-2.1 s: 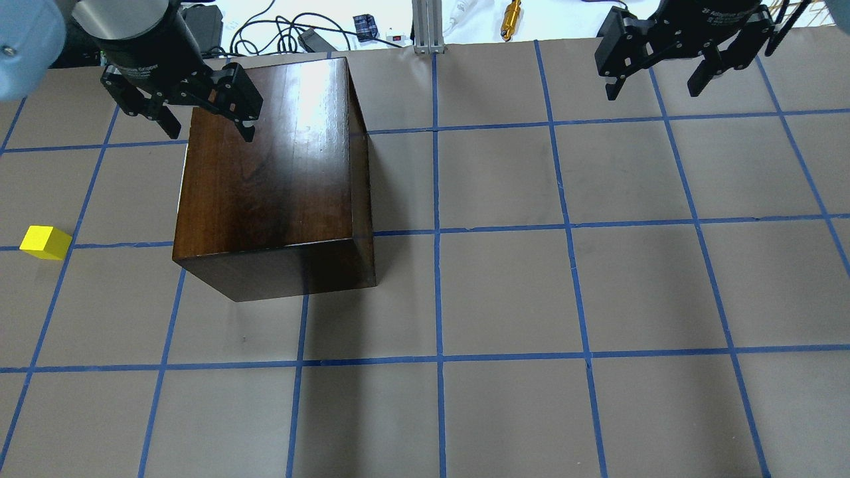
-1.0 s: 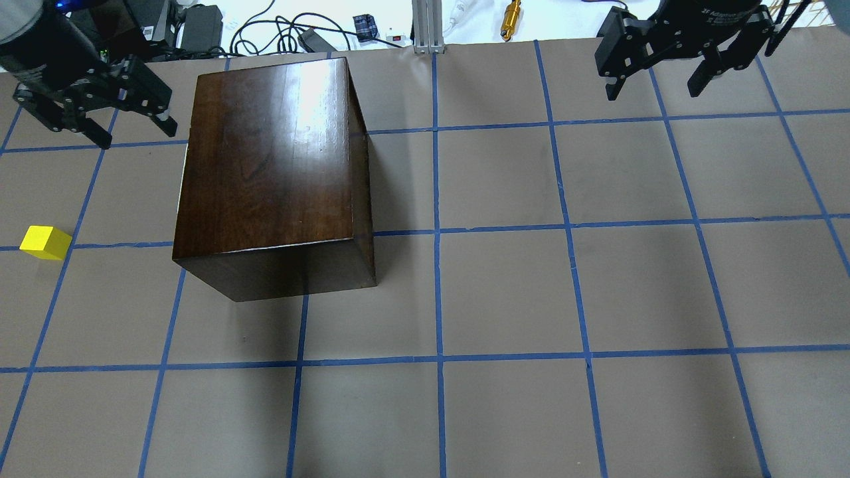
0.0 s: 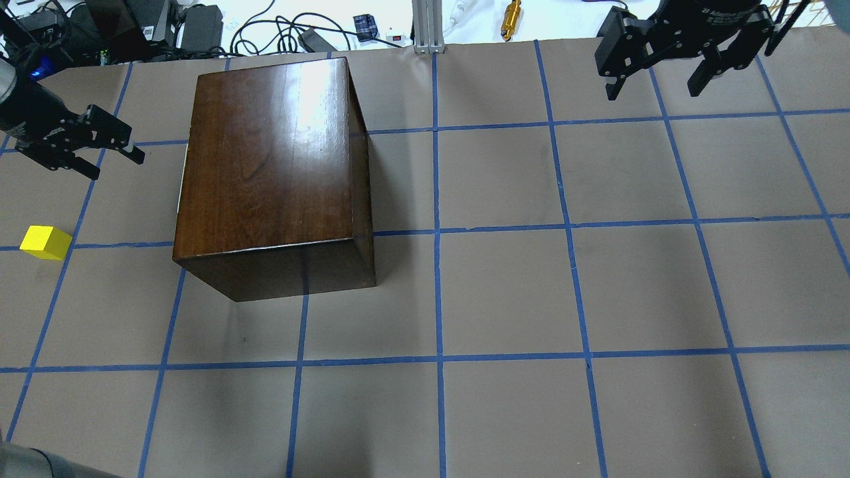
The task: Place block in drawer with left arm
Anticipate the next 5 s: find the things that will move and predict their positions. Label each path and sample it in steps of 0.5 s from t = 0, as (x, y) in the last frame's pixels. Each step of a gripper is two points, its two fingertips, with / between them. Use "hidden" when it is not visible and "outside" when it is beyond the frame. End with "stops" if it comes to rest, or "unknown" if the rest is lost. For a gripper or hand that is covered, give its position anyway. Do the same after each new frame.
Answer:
robot's left gripper: (101, 175)/(143, 160) (130, 186)/(169, 172) (144, 193)/(182, 179) (152, 191)/(189, 178) (157, 191)/(195, 178) (158, 192)/(195, 180) (159, 194)/(195, 181) (162, 195)/(198, 183) (162, 196)/(198, 184) (152, 195)/(189, 185) (139, 196)/(177, 185)

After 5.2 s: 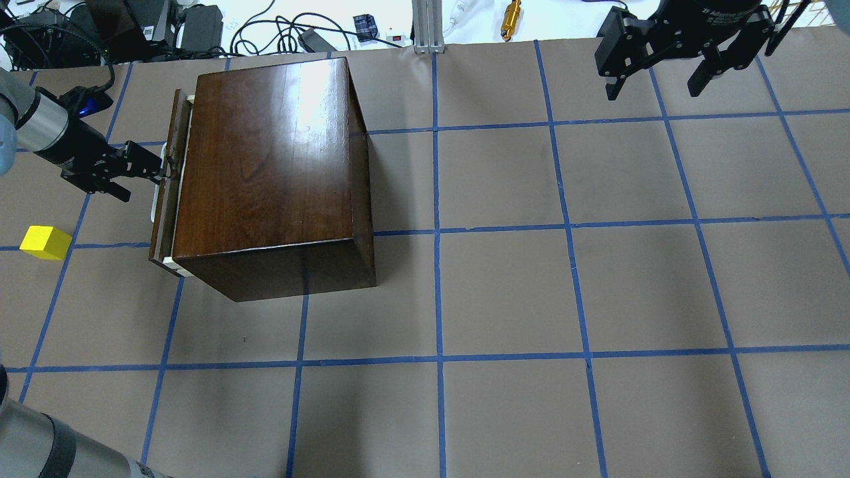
wooden drawer with dark front: (232, 182) (217, 183) (208, 184) (201, 185) (194, 186) (183, 187) stops
robot's left gripper: (133, 197)/(171, 186) (116, 200)/(154, 188) (108, 203)/(146, 190) (103, 205)/(141, 192) (93, 205)/(131, 191) (74, 207)/(114, 195) (68, 202)/(108, 189) (50, 191)/(92, 180) (6, 193)/(44, 200) outside/(13, 227) (5, 204)/(3, 246)

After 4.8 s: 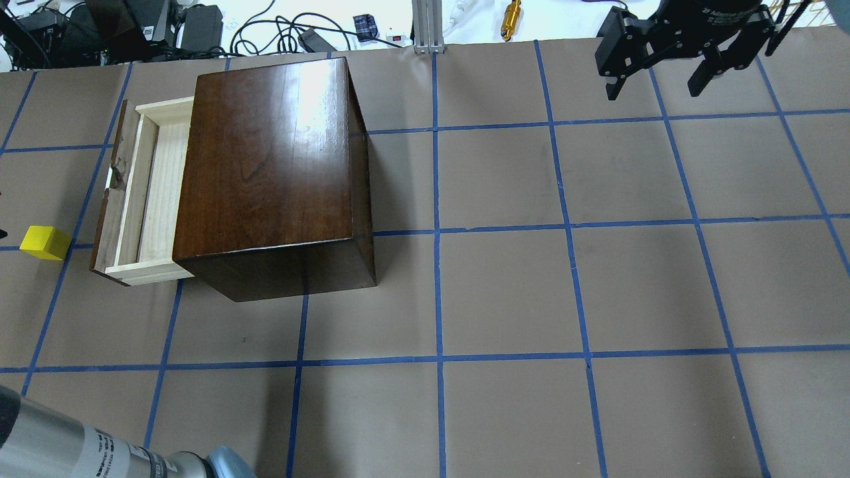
yellow block: (45, 242) (45, 242) (45, 242) (45, 242) (45, 242) (45, 242) (46, 242) (41, 240) (25, 231) (2, 211) (20, 175)
robot's left gripper: outside/(3, 236) (19, 213)/(11, 256) (37, 218)/(24, 262) (44, 223)/(30, 265) (51, 226)/(37, 267) (58, 225)/(46, 264) (58, 234)/(51, 258) (55, 233)/(47, 257) (32, 223)/(24, 248) (8, 204)/outside (28, 168)/(17, 196)

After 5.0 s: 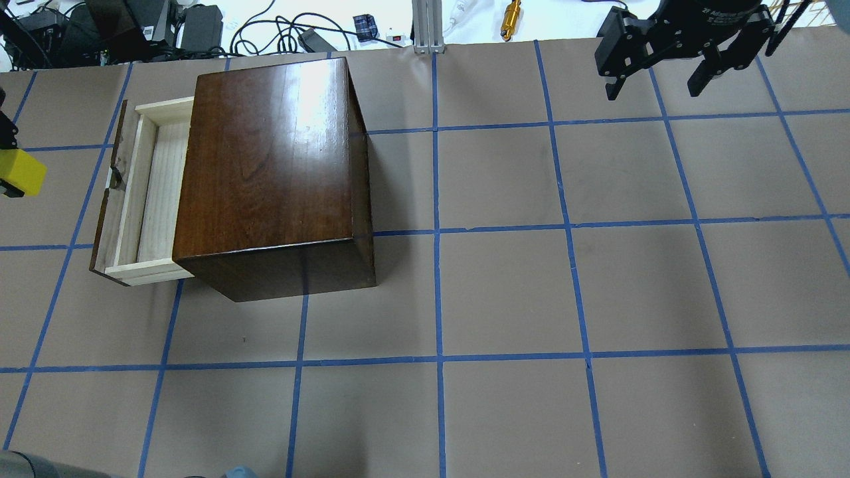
yellow block: (21, 171) (88, 157) (125, 165) (139, 173) (156, 181) (163, 184) stops
robot's left gripper: (33, 165)/(22, 193) (100, 151)/(91, 178) (137, 162)/(128, 188) (158, 172)/(150, 197) (167, 179)/(161, 204) (173, 180)/(168, 204) (170, 167)/(162, 208) (157, 150)/(150, 195) (157, 131)/(163, 179) (176, 124)/(204, 165) (176, 119)/(222, 149)

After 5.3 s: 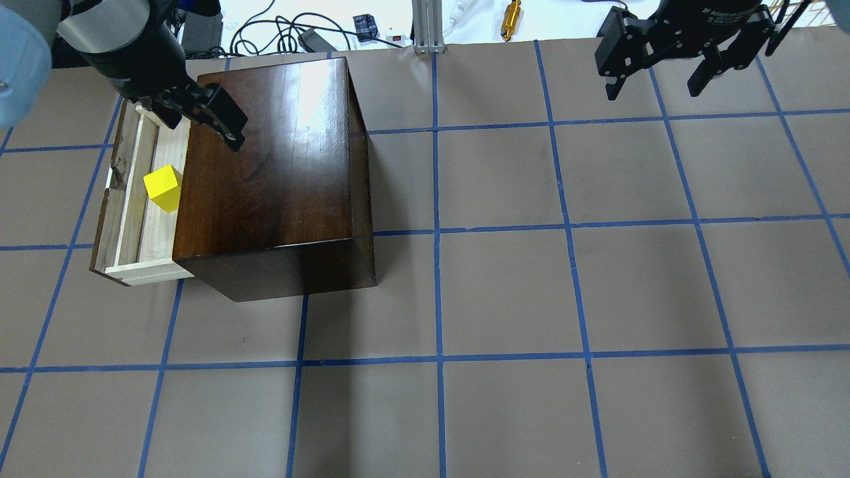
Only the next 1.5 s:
robot's left gripper: (181, 125)/(238, 144) (198, 143)/(266, 144) stops

